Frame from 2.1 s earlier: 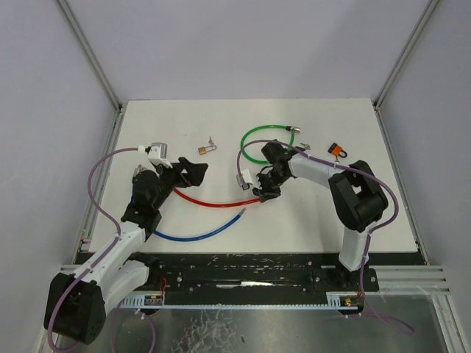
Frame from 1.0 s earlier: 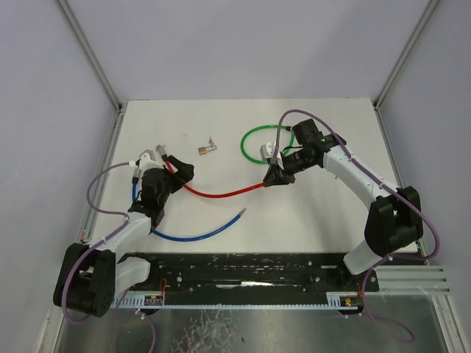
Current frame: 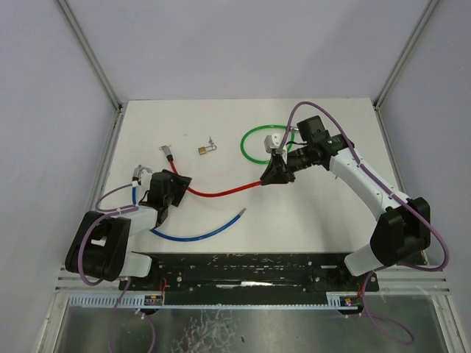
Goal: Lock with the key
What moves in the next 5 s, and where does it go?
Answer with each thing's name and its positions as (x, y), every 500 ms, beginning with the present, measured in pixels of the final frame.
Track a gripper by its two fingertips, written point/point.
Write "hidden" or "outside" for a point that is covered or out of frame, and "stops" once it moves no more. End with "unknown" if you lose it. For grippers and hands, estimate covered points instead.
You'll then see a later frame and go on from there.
red cable lock: (209, 190) (212, 180) (214, 170) (217, 159) (220, 149) (223, 139) (225, 128) (228, 118) stops
robot's left gripper: (184, 189)/(189, 177) (186, 180)/(186, 179) (175, 160)/(176, 159) (178, 123)/(179, 123) (203, 97)/(204, 97) (220, 79)/(221, 80) (230, 75)/(231, 77) (241, 92)/(242, 93) (242, 94)/(243, 95) (242, 94)/(243, 95) (239, 87)/(246, 107)
robot's right gripper: (261, 183)/(260, 180) (262, 185)/(262, 182) (263, 188)/(262, 186) (264, 188)/(261, 176) (275, 169)/(273, 148) (296, 135)/(301, 100) (309, 107)/(323, 66) (295, 102)/(305, 70) (291, 104)/(295, 86) (295, 98)/(297, 89) (297, 98)/(300, 89)

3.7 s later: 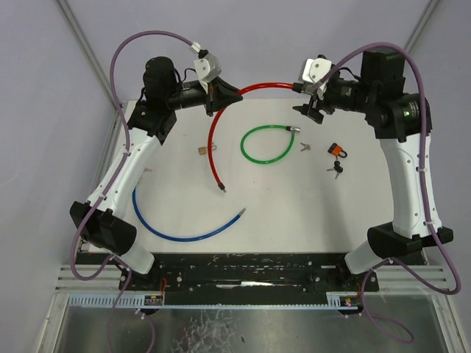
red cable lock: (229, 115) (230, 116) (231, 118) (232, 120) (233, 121) (234, 123) (234, 124) (235, 126) (236, 128) stops
robot's left gripper: (241, 93)/(242, 94) (243, 94)/(243, 96) (242, 93)/(243, 95) (235, 88)/(245, 115) (276, 90)/(284, 114) (275, 96)/(279, 106) (275, 98)/(276, 100) (254, 91)/(254, 93) (228, 83)/(229, 84) (227, 84)/(227, 85) (219, 67)/(219, 69)
robot's right gripper: (293, 107)/(301, 79) (291, 103)/(295, 87) (296, 97)/(298, 88) (295, 100)/(298, 90) (289, 104)/(292, 95) (288, 106)/(291, 97) (286, 107)/(288, 98) (281, 125)/(289, 90) (300, 144)/(313, 106) (271, 180)/(273, 155) (272, 178)/(268, 149)

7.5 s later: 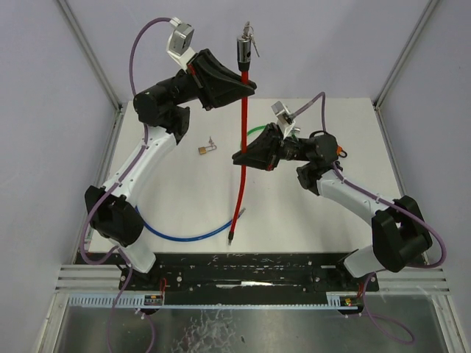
red cable lock: (243, 139) (249, 131) (256, 124) (263, 116) (269, 108) (276, 101) (283, 93) (283, 89) (279, 89) (275, 88) (271, 87)
robot's left gripper: (252, 83)/(251, 83) (256, 73)/(256, 77) (257, 76)/(259, 78) (264, 82)/(264, 84) (280, 105)/(279, 107) (268, 75)/(275, 93) (267, 56)/(279, 65) (287, 44)/(296, 45) (295, 48)/(296, 48) (299, 57)/(300, 57) (303, 72)/(303, 73)
robot's right gripper: (233, 158)/(233, 158) (243, 152)/(243, 150) (253, 144)/(253, 143) (254, 161)/(252, 144) (254, 143)/(251, 136) (277, 102)/(277, 100) (278, 85)/(278, 83) (279, 83)/(279, 81) (279, 86)/(280, 84) (278, 111)/(280, 91) (273, 119)/(272, 107)

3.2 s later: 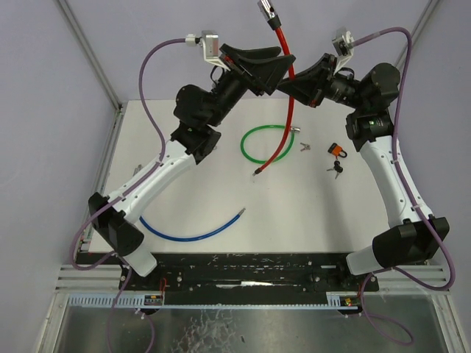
red cable lock: (286, 90) (281, 89) (277, 88) (273, 88) (269, 87) (265, 86) (261, 86) (257, 85) (253, 84) (249, 84) (244, 83)
robot's left gripper: (278, 47)/(289, 52) (290, 45)/(298, 46) (298, 51)/(299, 52) (301, 65)/(302, 66) (303, 75)/(304, 76) (298, 76)/(300, 81) (301, 76)/(302, 82) (302, 78)/(303, 79) (289, 72)/(290, 74) (268, 63)/(268, 64) (255, 50)/(255, 51)
robot's right gripper: (278, 84)/(279, 83) (279, 84)/(279, 82) (277, 94)/(280, 85) (279, 116)/(278, 97) (272, 115)/(272, 113) (271, 117)/(270, 114) (270, 116)/(270, 113) (270, 115)/(269, 113) (271, 130)/(275, 106) (280, 172)/(280, 141) (268, 205)/(256, 185)

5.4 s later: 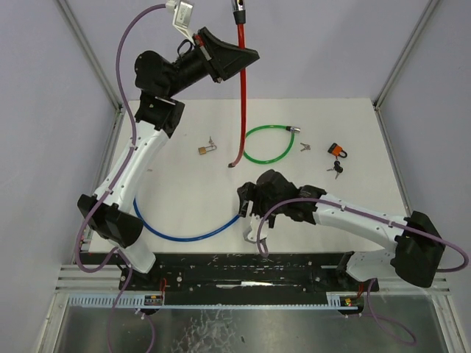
red cable lock: (241, 82) (242, 88) (243, 94) (244, 100) (245, 105) (245, 111) (246, 117) (247, 123) (248, 128) (249, 134) (250, 140)
robot's left gripper: (254, 49)/(254, 49) (254, 52)/(255, 52) (255, 65)/(255, 65) (253, 67)/(253, 67) (241, 65)/(241, 66) (232, 89)/(232, 90) (236, 94)/(237, 95) (248, 105)/(248, 107) (254, 114)/(255, 116) stops
robot's right gripper: (255, 199)/(238, 191) (247, 180)/(231, 174) (235, 167)/(224, 162) (230, 166)/(228, 165) (227, 180)/(225, 178) (252, 173)/(252, 168) (270, 139)/(271, 136) (266, 155)/(267, 152) stops

